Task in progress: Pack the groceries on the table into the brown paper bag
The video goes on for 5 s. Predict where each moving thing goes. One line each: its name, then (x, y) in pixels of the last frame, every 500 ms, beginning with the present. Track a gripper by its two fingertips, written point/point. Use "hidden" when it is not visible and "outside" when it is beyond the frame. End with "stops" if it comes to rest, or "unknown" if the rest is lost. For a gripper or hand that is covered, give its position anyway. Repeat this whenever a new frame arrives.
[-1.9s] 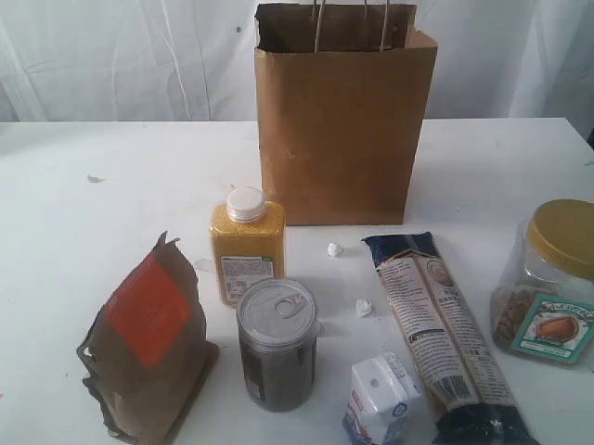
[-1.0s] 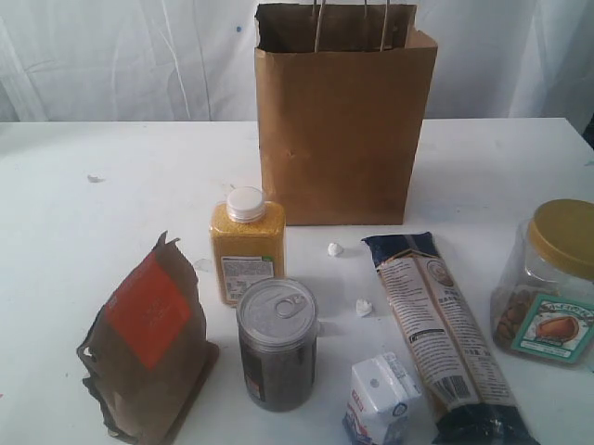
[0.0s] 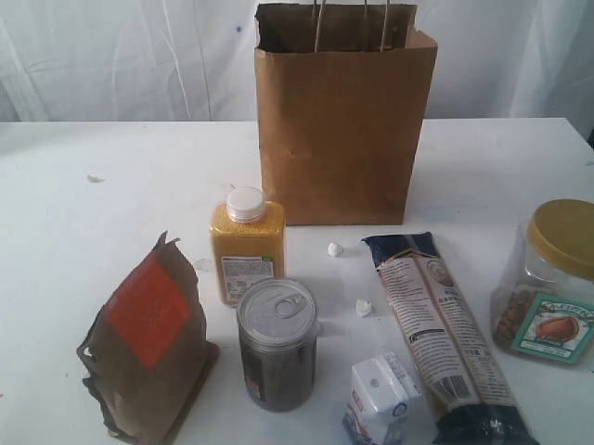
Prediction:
small white and blue carton: (381, 402) (381, 402) (381, 402) (381, 402) (381, 402) (381, 402) (381, 402) (381, 401) (378, 387) (383, 246) (389, 73)
robot's right gripper: outside outside (536, 341)/(536, 341) (412, 312)/(412, 312) (387, 282)/(394, 279) (351, 371)/(404, 346) (342, 391)/(394, 366) (348, 405)/(395, 382) (351, 385)/(394, 362) (358, 338)/(403, 315) (364, 136)/(418, 125)

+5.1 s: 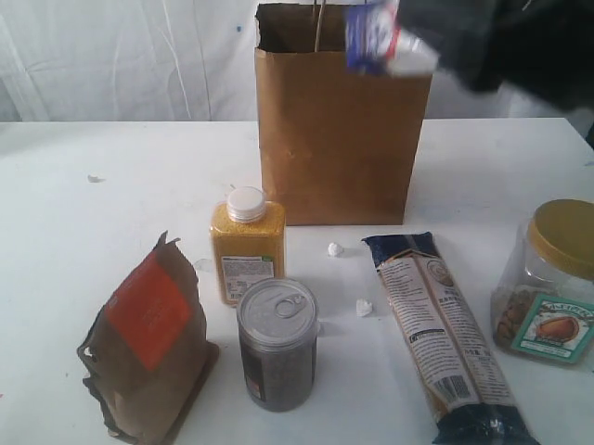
small white and blue carton: (391, 39) hidden hidden (386, 6) (383, 14) (379, 30) hidden hidden hidden hidden hidden
brown paper bag with handles: (341, 115) (342, 115) (343, 115) (334, 116) (331, 116) (328, 116) (325, 109) (322, 100) stops
robot's right gripper: (399, 18)/(459, 17) outside outside outside outside (368, 5)/(410, 17) (359, 10)/(410, 18) (354, 21)/(404, 28) (385, 12)/(402, 7) (487, 172)/(487, 172) (364, 256)/(364, 256)

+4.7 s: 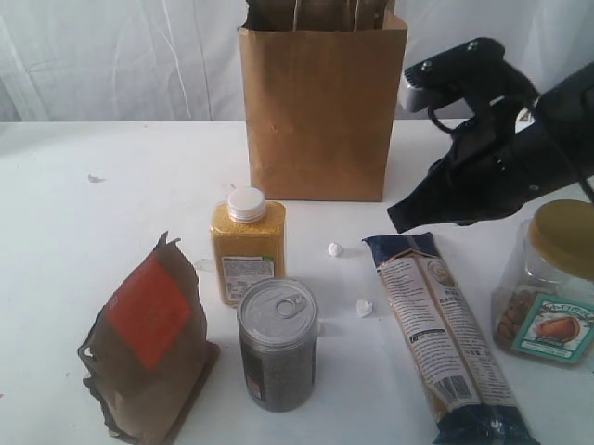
can with silver pull-tab lid: (278, 344) (278, 344) (278, 344) (278, 344) (273, 347) (252, 357) (239, 363) stops
robot's right gripper: (421, 210)/(421, 210) (336, 282)/(336, 281) (280, 317)/(280, 317) (338, 288)/(338, 288) (369, 291)/(369, 291) (267, 327)/(267, 327) (291, 278)/(291, 278) (304, 284)/(323, 271) (299, 297)/(321, 282) (290, 310)/(313, 294) (286, 310)/(315, 288)

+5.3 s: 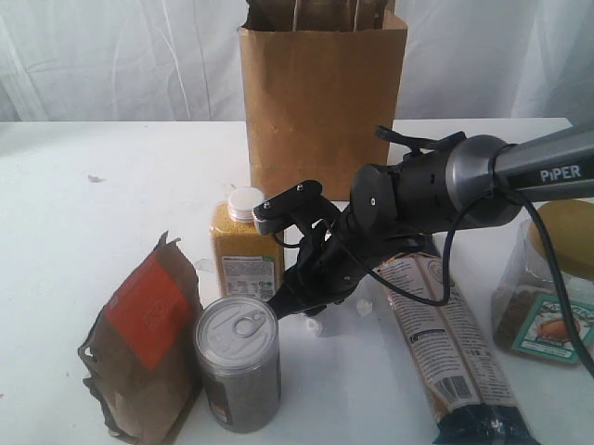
small white lump: hidden hidden (308, 311) (306, 293) (360, 212) (445, 57) hidden hidden hidden (355, 8) hidden
robot's right gripper: (289, 308)/(312, 290) (290, 309)/(312, 293) (299, 310)/(306, 305) (300, 286)/(304, 284) (354, 200)/(357, 198) (485, 58)/(488, 59) outside outside outside (356, 3)/(358, 2) outside

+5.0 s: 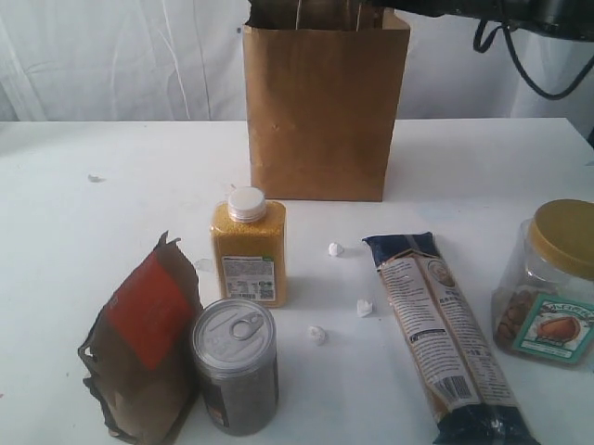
small white lump: (335, 249) (335, 249) (335, 249) (335, 249) (335, 249) (335, 249) (335, 249) (334, 250) (342, 252) (365, 257) (473, 62)
robot's right gripper: outside (371, 10)/(376, 9) outside outside (450, 253)/(450, 253) (340, 235)/(363, 219) (321, 243)/(345, 231) (326, 251)/(343, 243) (332, 262)/(337, 260) (345, 246)/(349, 244) (463, 151)/(468, 148)

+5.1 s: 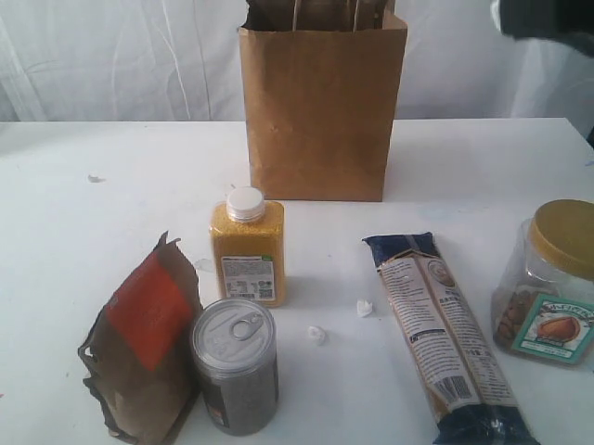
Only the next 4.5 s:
small white lump: (498, 13) hidden hidden (352, 10) hidden hidden hidden hidden hidden hidden
robot's right gripper: (498, 35)/(505, 33) outside outside outside outside/(353, 4) (385, 25)/(385, 25) (513, 116)/(514, 116) (467, 312)/(467, 311) (374, 297)/(382, 291) (344, 303)/(360, 292)

